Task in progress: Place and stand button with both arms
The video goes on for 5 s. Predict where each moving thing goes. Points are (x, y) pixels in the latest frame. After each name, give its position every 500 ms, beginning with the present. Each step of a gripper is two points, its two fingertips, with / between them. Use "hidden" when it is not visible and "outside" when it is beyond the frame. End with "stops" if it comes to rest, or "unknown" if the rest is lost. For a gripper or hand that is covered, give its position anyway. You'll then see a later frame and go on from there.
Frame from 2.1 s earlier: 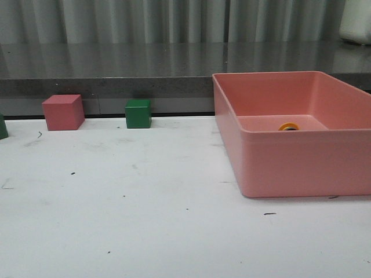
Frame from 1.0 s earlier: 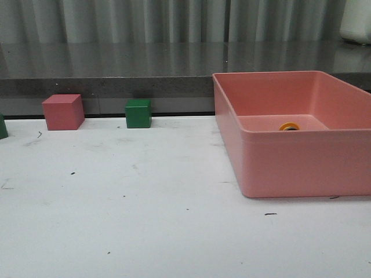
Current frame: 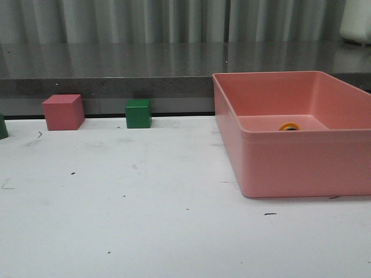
yellow-capped push button: (295, 141) (295, 141) (295, 141) (295, 141) (295, 141) (295, 141) (295, 141) (295, 141) (295, 141) (290, 132) (269, 90)
robot's right gripper: outside outside outside outside outside (342, 67)/outside (303, 120)/(341, 117) (285, 136)/(322, 135) (277, 149)/(312, 150) (283, 150)/(305, 150) (283, 106)/(307, 107)

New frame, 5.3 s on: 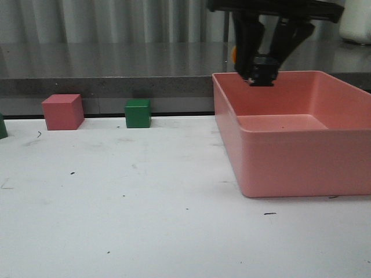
yellow-capped push button: (256, 65) (153, 117) (114, 155) (108, 167) (108, 174) (108, 179) stops
robot's right gripper: (243, 72)/(268, 74) (133, 124)/(163, 123) (93, 168)/(122, 168) (94, 179)/(121, 180) (89, 184)/(124, 186) (73, 77)/(113, 75) outside outside outside outside outside

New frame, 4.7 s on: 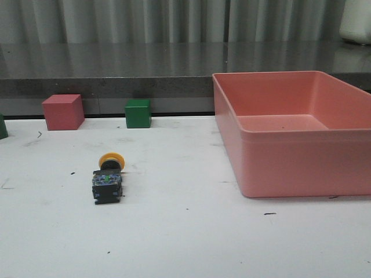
yellow-capped push button: (108, 179) (108, 179) (108, 179) (108, 179) (108, 179) (108, 179) (108, 179) (108, 179) (108, 179) (89, 151) (48, 113)
robot's left gripper: outside outside (4, 52)/(49, 56) (60, 108)/(107, 111) (87, 132)/(131, 134) (86, 152)/(127, 151) (95, 175)/(135, 173) (96, 174)/(126, 172) (101, 181)/(125, 179) (96, 149)/(117, 148) (39, 103)/(62, 106)

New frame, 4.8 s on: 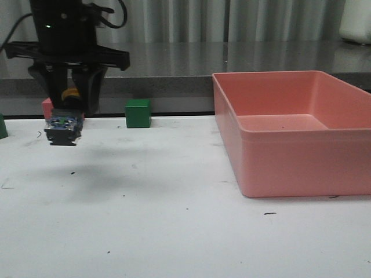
yellow-capped push button: (66, 119) (25, 105) (3, 108) (10, 127) (21, 133) (18, 163) (24, 159) (30, 155) (32, 154) stops
robot's left gripper: (64, 111)/(86, 114) outside/(21, 92) outside/(13, 86) outside/(20, 104) (12, 114)/(33, 116) (10, 148)/(31, 150) (23, 128)/(43, 130) (29, 131)/(48, 133) (22, 142)/(43, 144) (5, 128)/(38, 131) outside/(3, 107)

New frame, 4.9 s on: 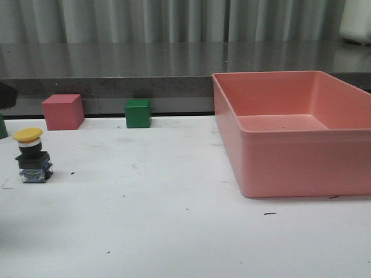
robot's left gripper: outside/(9, 108) outside outside stops

